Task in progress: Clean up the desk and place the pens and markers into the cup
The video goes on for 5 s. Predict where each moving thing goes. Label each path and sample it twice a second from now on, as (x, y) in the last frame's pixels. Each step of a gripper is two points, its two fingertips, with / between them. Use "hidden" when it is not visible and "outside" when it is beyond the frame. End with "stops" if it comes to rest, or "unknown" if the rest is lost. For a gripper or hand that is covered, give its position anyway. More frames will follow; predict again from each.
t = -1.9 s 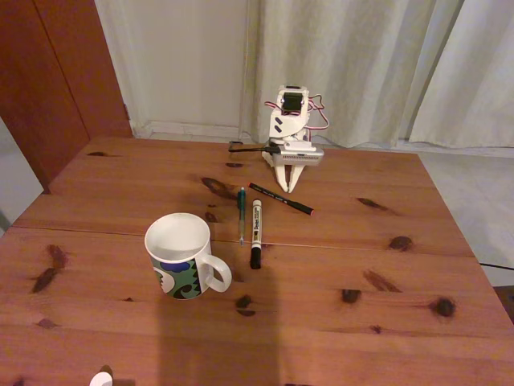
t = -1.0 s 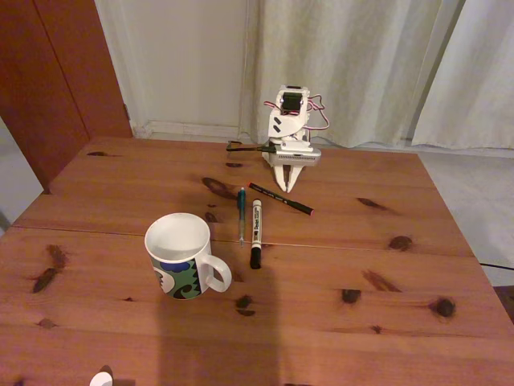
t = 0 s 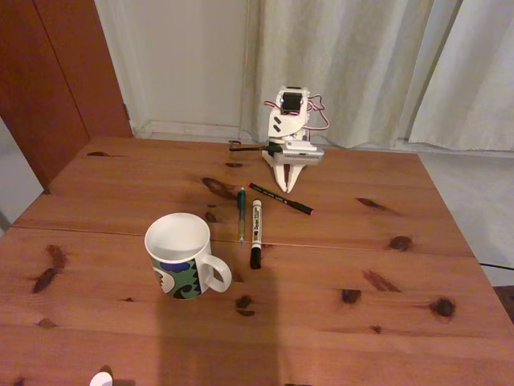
gripper: (286, 192)/(286, 192) (285, 192)/(285, 192) (283, 193)/(283, 193) (283, 188)/(283, 188) (283, 187)/(283, 187) (282, 192)/(282, 192) (282, 195)/(278, 197) (281, 202)/(269, 206) (286, 202)/(275, 206) (287, 193)/(276, 197) (286, 203)/(278, 206)

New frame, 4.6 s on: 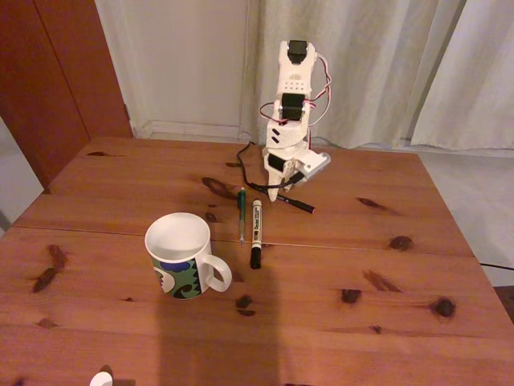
black pen with red ends: (283, 198) (283, 201) (283, 204) (284, 207) (283, 206) (284, 185) (242, 187) (204, 191) (178, 202) (159, 216) (145, 215)
gripper: (287, 196)/(276, 200) (286, 203)/(282, 204) (286, 205)/(283, 206) (285, 212)/(283, 212) (285, 210)/(283, 211) (284, 188)/(281, 187) (244, 188)/(241, 187) (207, 192)/(203, 191) (178, 214)/(175, 212) (161, 220)/(158, 219) (147, 218)/(144, 217)

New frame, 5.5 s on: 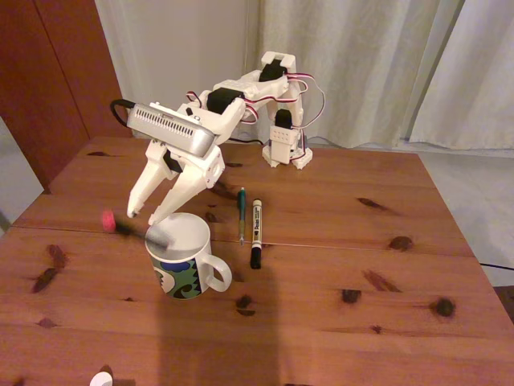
black pen with red ends: (137, 232) (145, 236) (153, 240) (159, 244) stops
white marker with black cap: (256, 234) (256, 234) (256, 234) (256, 234) (256, 234) (259, 234) (269, 234) (288, 234) (303, 234) (295, 234) (288, 234)
gripper: (145, 222)/(133, 217) (154, 236)/(140, 230) (210, 200)/(195, 196) (260, 191)/(247, 189) (259, 204)/(247, 203) (253, 224)/(242, 223) (251, 228)/(239, 227) (251, 227)/(244, 227) (251, 227)/(245, 227) (251, 232)/(246, 232) (248, 232)/(245, 232)

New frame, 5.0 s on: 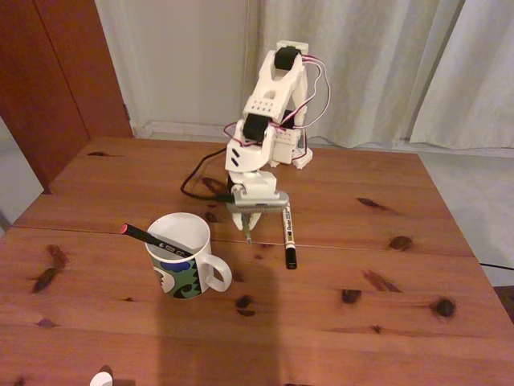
teal translucent pen: (244, 216) (230, 203) (202, 184) (180, 194) (164, 196) (155, 215) (150, 240) (157, 244) stops
gripper: (248, 232)/(245, 232) (233, 213)/(230, 212) (199, 181)/(195, 180) (169, 176)/(165, 174) (151, 195)/(148, 193) (149, 195)/(139, 191) (147, 195)/(135, 190) (191, 171)/(178, 167) (254, 187)/(243, 185) (289, 196)/(279, 197) (293, 220)/(283, 221)

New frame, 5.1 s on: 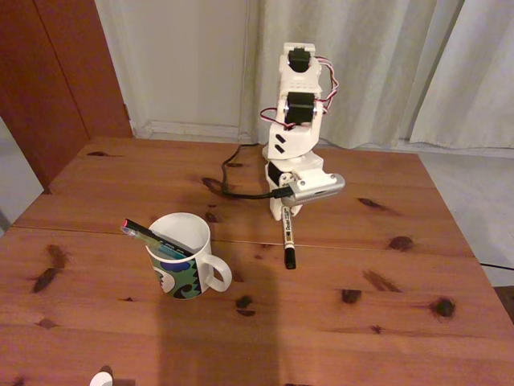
white marker with black cap: (288, 234) (288, 234) (290, 234) (292, 234) (293, 234) (293, 234) (272, 212) (223, 193) (168, 175) (156, 188) (156, 200)
gripper: (293, 220)/(284, 222) (303, 222)/(293, 223) (290, 233)/(280, 233) (295, 229)/(286, 230) (298, 233)/(289, 233) (297, 234)/(292, 234) (273, 218)/(268, 217) (216, 181)/(210, 179) (165, 183)/(159, 181) (159, 202)/(154, 199) (162, 215)/(157, 212)

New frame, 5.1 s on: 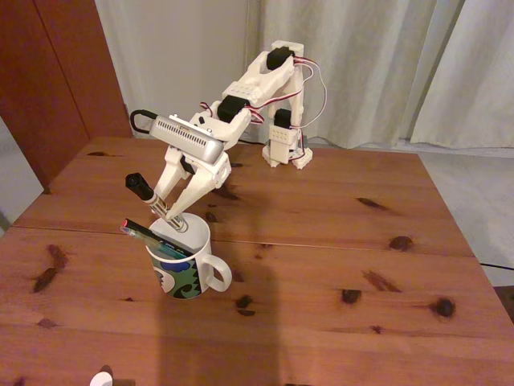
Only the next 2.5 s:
white marker with black cap: (157, 203) (162, 237) (158, 234) stops
gripper: (162, 215)/(157, 212) (161, 216)/(148, 209) (173, 169)/(173, 169) (272, 161)/(272, 161) (286, 191)/(286, 191) (287, 192)/(287, 192)

